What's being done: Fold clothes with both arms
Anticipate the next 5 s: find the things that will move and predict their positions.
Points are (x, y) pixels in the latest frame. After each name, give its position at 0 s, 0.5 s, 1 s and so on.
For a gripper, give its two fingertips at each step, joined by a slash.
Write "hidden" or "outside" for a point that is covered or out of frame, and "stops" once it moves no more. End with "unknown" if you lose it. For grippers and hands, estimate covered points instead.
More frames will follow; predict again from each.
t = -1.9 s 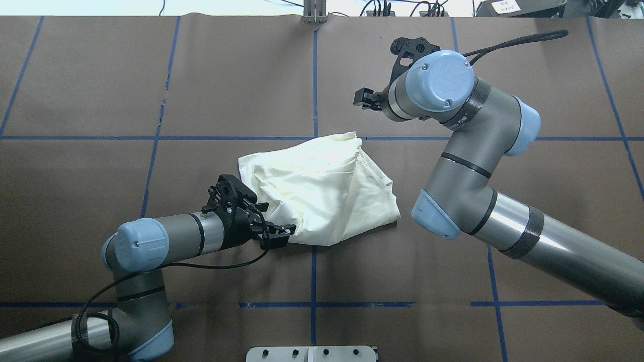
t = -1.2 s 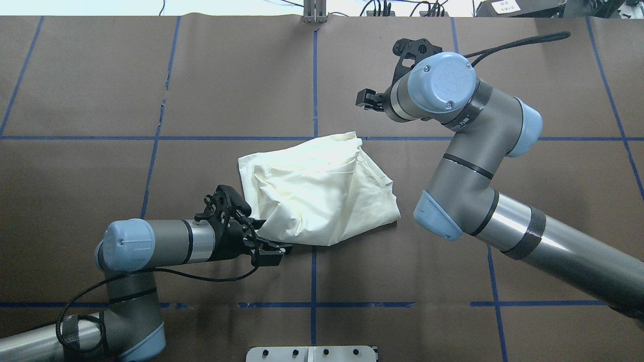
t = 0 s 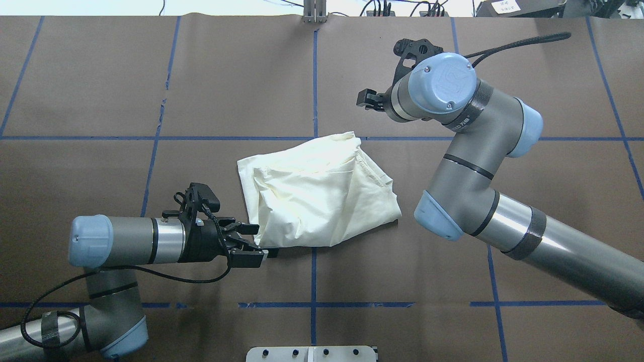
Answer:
white folded garment: (318, 191) (318, 191) (318, 191) (318, 191) (314, 196) (306, 204) stops
robot's left gripper: (261, 231)/(278, 253) (266, 221)/(286, 239) (272, 221)/(293, 237) (282, 236)/(295, 247) (277, 246)/(277, 246) (257, 251)/(258, 252) (236, 234)/(245, 242) (225, 205)/(243, 214) (245, 171)/(266, 174) (239, 165)/(257, 169) (238, 166)/(252, 173)

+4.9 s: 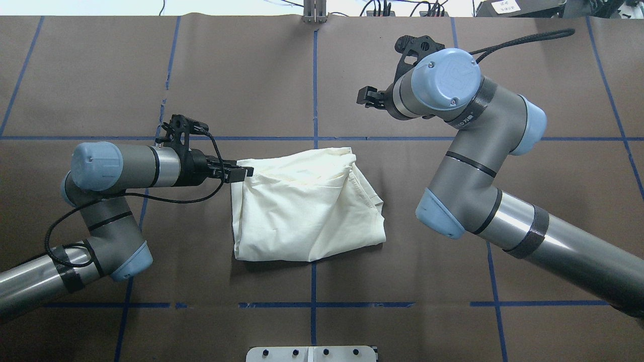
white folded garment: (304, 206) (304, 206) (304, 206) (301, 202) (286, 191) (277, 186) stops
robot's left gripper: (237, 166)/(252, 173) (242, 169)/(254, 175) (246, 175)/(256, 180) (246, 167)/(246, 167) (229, 154)/(229, 154) (219, 145)/(220, 145) (186, 116)/(210, 120) (178, 112)/(211, 114) (127, 90)/(166, 104) outside outside
robot's right gripper: (368, 104)/(405, 113) (368, 104)/(405, 113) (368, 105)/(406, 113) (368, 105)/(406, 113) (369, 105)/(406, 113) (369, 104)/(407, 112) (375, 99)/(413, 107) (421, 77)/(463, 78) (556, 45)/(599, 34) outside outside

